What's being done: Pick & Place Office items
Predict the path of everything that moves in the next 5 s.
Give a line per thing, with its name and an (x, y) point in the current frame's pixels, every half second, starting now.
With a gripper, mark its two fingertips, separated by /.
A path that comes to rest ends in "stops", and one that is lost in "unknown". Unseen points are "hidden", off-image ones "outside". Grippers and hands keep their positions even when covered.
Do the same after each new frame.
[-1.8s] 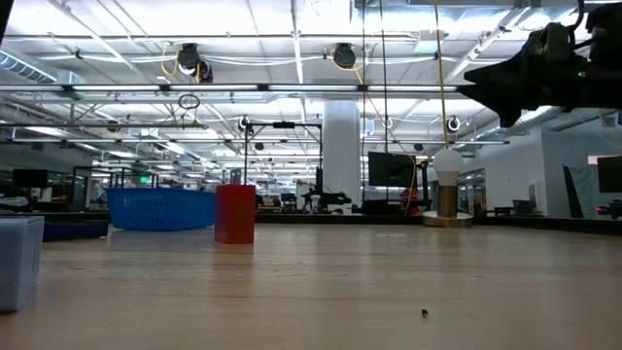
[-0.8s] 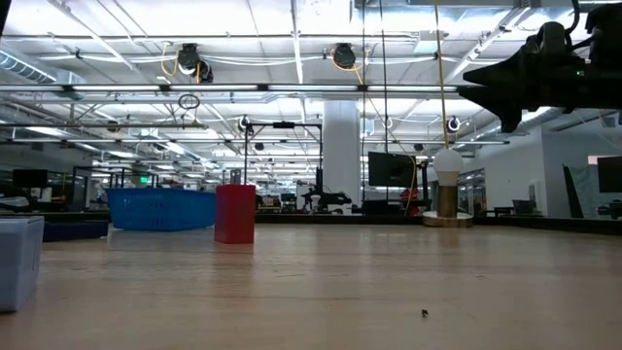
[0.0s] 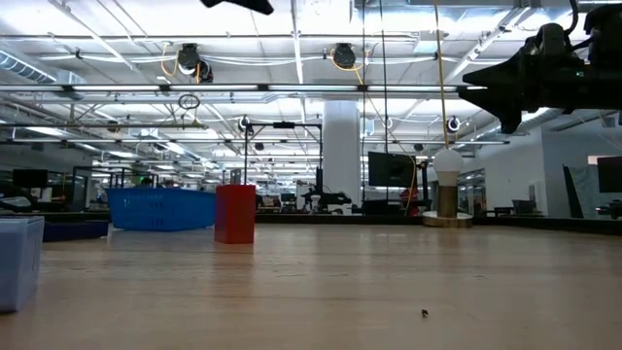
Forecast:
red rectangular box: (235, 214) (235, 214) (235, 214) (235, 214) (235, 214) (235, 214) (235, 214) (235, 214) (235, 214) (240, 212) (295, 136)
robot's left gripper: (270, 19)/outside (243, 63)/(268, 15) (209, 109)/(238, 73) (204, 141)/(231, 116) (189, 173)/(215, 166) (209, 195)/(232, 182) (208, 209)/(231, 203) (215, 215)/(242, 211) (226, 233)/(255, 229) (232, 234)/(250, 230) (289, 174)/(305, 155)

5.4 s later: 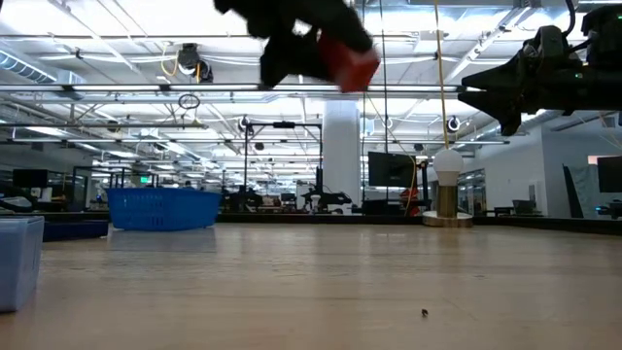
robot's left gripper: (351, 84)/(363, 54) outside outside outside outside outside outside outside outside outside outside

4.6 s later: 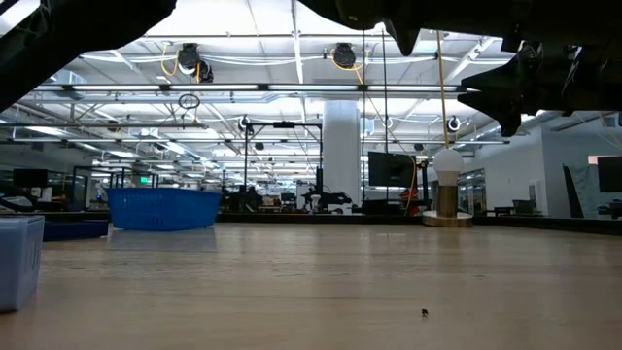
robot's left gripper: outside outside outside outside outside outside outside (410, 31)/outside (259, 75)/(263, 22) (165, 87)/(166, 38) (115, 76)/(115, 34)

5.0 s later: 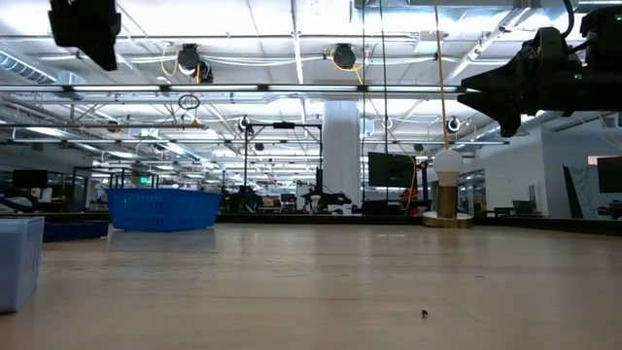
robot's left gripper: (115, 76)/(115, 34) (91, 52)/outside (43, 36)/outside (2, 67)/outside outside outside outside outside outside outside outside

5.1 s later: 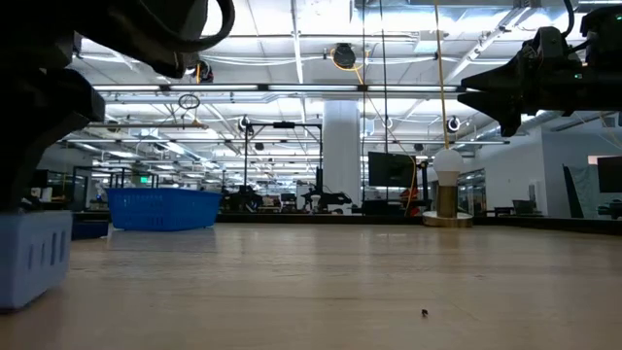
translucent plastic box: (27, 259) (83, 153) (245, 90) (283, 79) (321, 68) (351, 51) (345, 13) (341, 3) (367, 3) (390, 4) (396, 6)
robot's left gripper: outside (94, 185)/(41, 180) (225, 123)/(227, 105) (316, 83)/(333, 53) (328, 100)/(346, 78) (341, 81)/(359, 48) (335, 36)/outside (330, 12)/outside (368, 13)/outside (388, 14)/outside (396, 6)/outside
robot's right gripper: (463, 90)/(461, 102) (463, 89)/(461, 102) (463, 89)/(461, 102) (463, 88)/(461, 101) (461, 85)/(461, 99) (472, 46)/(465, 59) (447, 46)/(437, 63) (434, 22)/(419, 53) (437, 0)/(418, 36) outside/(418, 25) outside/(412, 13)

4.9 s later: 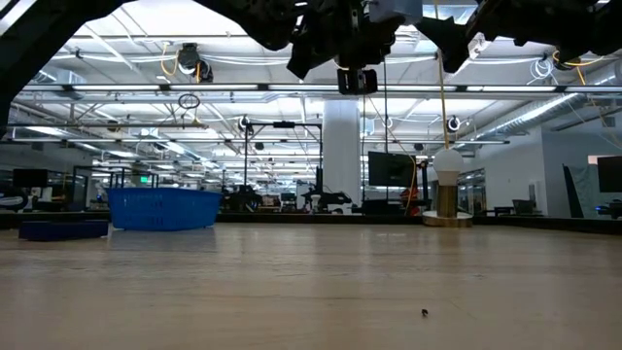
robot's left gripper: (393, 15)/outside outside outside outside outside outside outside outside stops
robot's right gripper: outside/(414, 15) outside outside outside outside outside outside outside outside outside outside

